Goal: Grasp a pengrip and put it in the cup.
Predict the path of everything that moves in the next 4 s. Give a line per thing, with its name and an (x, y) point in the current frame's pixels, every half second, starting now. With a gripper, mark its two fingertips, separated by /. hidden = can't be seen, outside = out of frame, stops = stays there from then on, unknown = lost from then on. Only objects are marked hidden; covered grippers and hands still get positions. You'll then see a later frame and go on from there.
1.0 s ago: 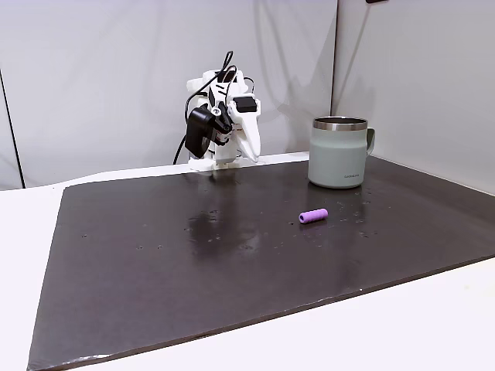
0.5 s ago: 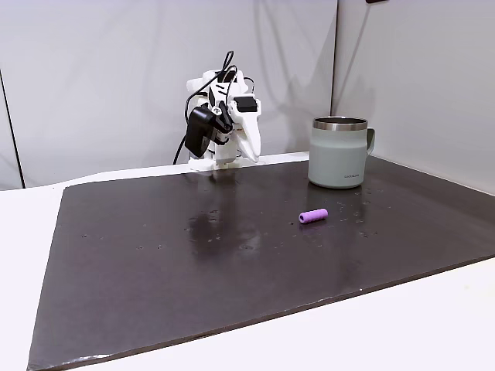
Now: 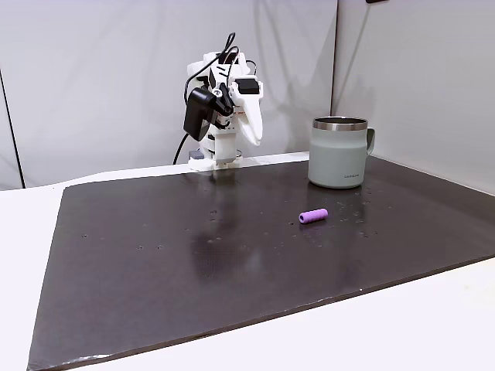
purple pen grip: (313, 216) (313, 216) (313, 216) (313, 216) (313, 215) (314, 200) (320, 127) (326, 94) (332, 107)
white robot gripper: (259, 142)/(257, 145) (279, 150)/(275, 153) (297, 184)/(286, 187) (310, 209)/(298, 208) (313, 219)/(304, 216) (311, 204)/(306, 201) (318, 129)/(312, 128) (327, 94)/(319, 96) (337, 107)/(328, 107)

